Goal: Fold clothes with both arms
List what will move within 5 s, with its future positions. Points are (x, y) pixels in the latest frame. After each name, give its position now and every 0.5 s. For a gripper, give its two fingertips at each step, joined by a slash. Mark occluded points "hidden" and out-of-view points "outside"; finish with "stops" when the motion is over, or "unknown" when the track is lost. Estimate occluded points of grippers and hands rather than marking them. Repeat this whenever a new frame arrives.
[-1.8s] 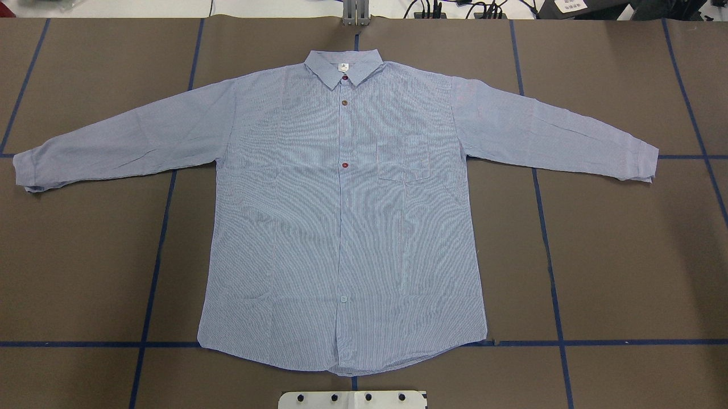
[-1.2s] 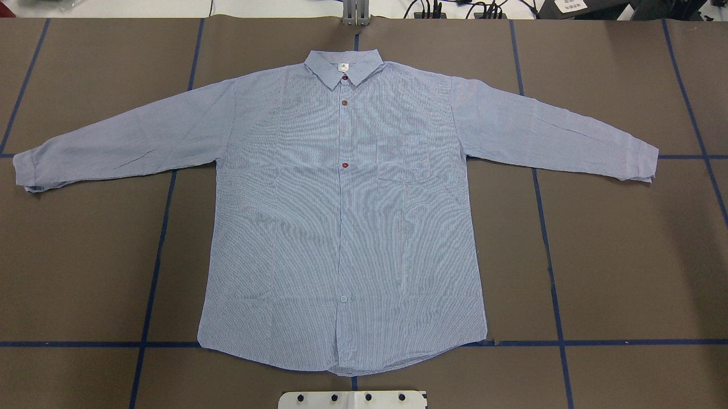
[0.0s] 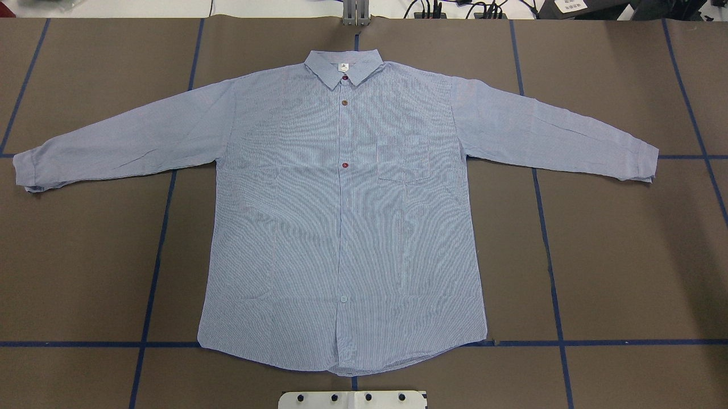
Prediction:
light blue striped shirt: (340, 202) (340, 202) (340, 202) (340, 202) (340, 202) (340, 202) (340, 202) (340, 202) (337, 202) (330, 202) (325, 204)
robot's right gripper: outside (677, 125)/(721, 123) (643, 143)/(679, 145) (640, 157)/(675, 158) (641, 164)/(671, 165) (636, 168)/(661, 169) (641, 169)/(647, 170) (634, 161)/(635, 161) (584, 113)/(585, 113) (466, 62)/(467, 62) (376, 74)/(378, 74)

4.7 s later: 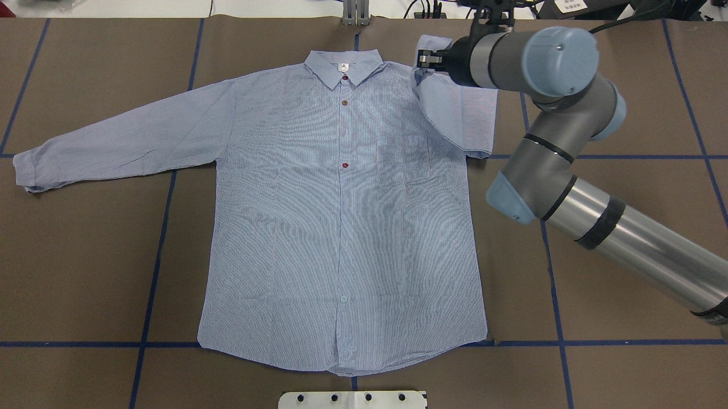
robot's left gripper: outside outside outside outside outside outside outside outside outside/(23, 180) outside/(24, 181) (9, 179)/(27, 181)
robot's right gripper: (421, 62)/(422, 62) (348, 83)/(349, 83) (310, 117)/(311, 117) (287, 129)/(292, 129) (274, 114)/(311, 115) (335, 55)/(382, 60) (469, 31)/(521, 31) (591, 53)/(642, 45) (608, 56)/(660, 48) stops

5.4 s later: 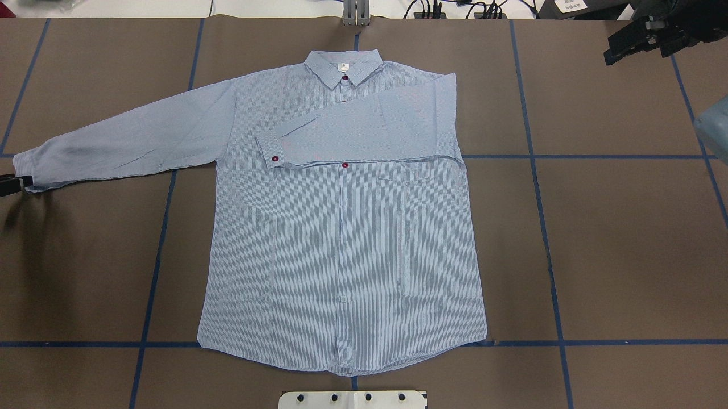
light blue striped shirt: (320, 208) (320, 208) (321, 208) (328, 211) (336, 214) (342, 218) stops
robot's left gripper: (17, 179)/(33, 181) (28, 180)/(28, 180) (47, 161)/(47, 161) (135, 127)/(135, 127) (277, 117)/(278, 117) (361, 121)/(361, 121) (392, 148)/(393, 148) (391, 160)/(405, 163) (361, 164)/(400, 181) (295, 179)/(332, 203) (207, 214)/(248, 230)
robot's right gripper: (610, 58)/(663, 49) (613, 60)/(665, 51) (612, 60)/(665, 52) (613, 60)/(665, 53) (614, 63)/(667, 56) (615, 64)/(668, 57) (616, 64)/(669, 57) (616, 64)/(668, 57) (604, 72)/(656, 65) (528, 135)/(581, 134) (480, 240)/(533, 244)

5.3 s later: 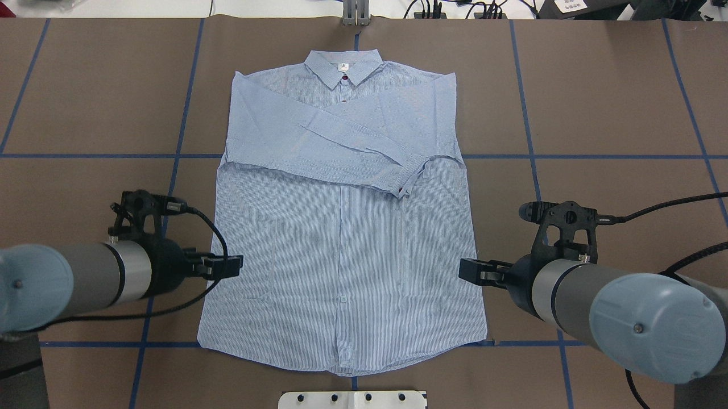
robot's left gripper: (199, 253)/(243, 260) (193, 315)/(237, 317) (192, 323)/(233, 325) (197, 324)/(228, 324) (196, 325)/(226, 325) (200, 327)/(222, 326) (200, 330)/(221, 329) (207, 334)/(215, 334) (213, 334)/(213, 334) (217, 332)/(218, 332) (219, 328)/(220, 328)
robot's right gripper: (472, 264)/(525, 270) (481, 270)/(533, 276) (482, 270)/(534, 276) (482, 269)/(534, 276) (482, 269)/(534, 275) (483, 269)/(534, 275) (483, 269)/(535, 275) (484, 269)/(535, 276) (487, 275)/(538, 280) (497, 285)/(541, 291) (492, 310)/(527, 316)

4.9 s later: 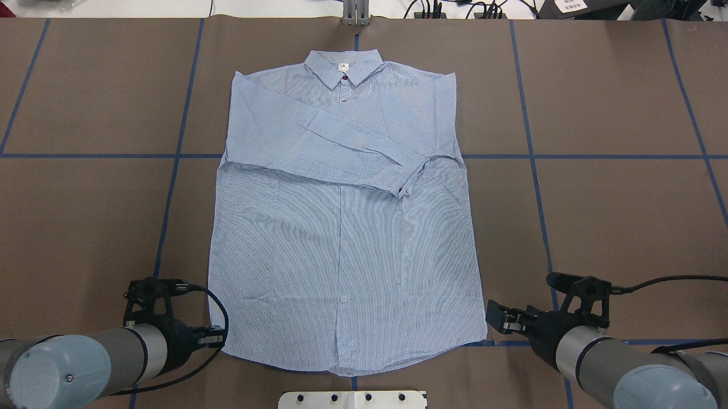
light blue striped shirt: (344, 220) (344, 220) (344, 220) (344, 220) (344, 220) (344, 220) (343, 228) (334, 269) (331, 258) (326, 214) (325, 202)
robot's left gripper: (218, 330)/(219, 330) (220, 325)/(221, 325) (221, 324)/(222, 324) (221, 324)/(222, 324) (220, 324)/(221, 324) (220, 323)/(221, 323) (220, 324)/(221, 324) (172, 362)/(173, 362) (187, 318)/(188, 318) (188, 221)/(189, 221) (201, 163)/(202, 163)
robot's right gripper: (492, 304)/(530, 309) (488, 323)/(521, 332) (472, 328)/(501, 336) (474, 333)/(492, 338) (477, 338)/(492, 341) (484, 336)/(485, 336) (483, 322)/(484, 322) (513, 341)/(513, 341) (495, 292)/(495, 292) (473, 193)/(473, 193) (446, 122)/(446, 122)

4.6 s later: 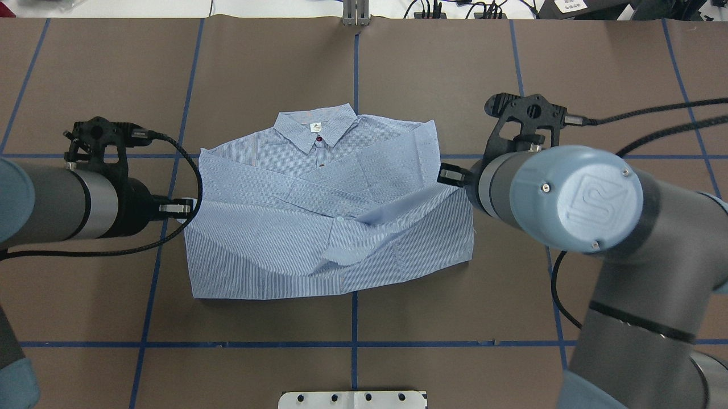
light blue striped shirt: (325, 207) (325, 201) (325, 195) (324, 189) (321, 186) stops
robot's left gripper: (186, 208)/(187, 208) (205, 160)/(206, 160) (215, 145)/(215, 145) (212, 141)/(213, 141) (201, 125)/(201, 125) (185, 117)/(204, 123) (152, 123)/(189, 139) (149, 182)/(183, 194) (177, 222)/(211, 231) (192, 235)/(213, 241) (195, 244)/(207, 248)
robot's right gripper: (470, 179)/(470, 179) (440, 116)/(441, 116) (438, 112)/(438, 112) (439, 113)/(439, 114) (430, 106)/(430, 106) (430, 101)/(445, 103) (434, 96)/(475, 100) stops

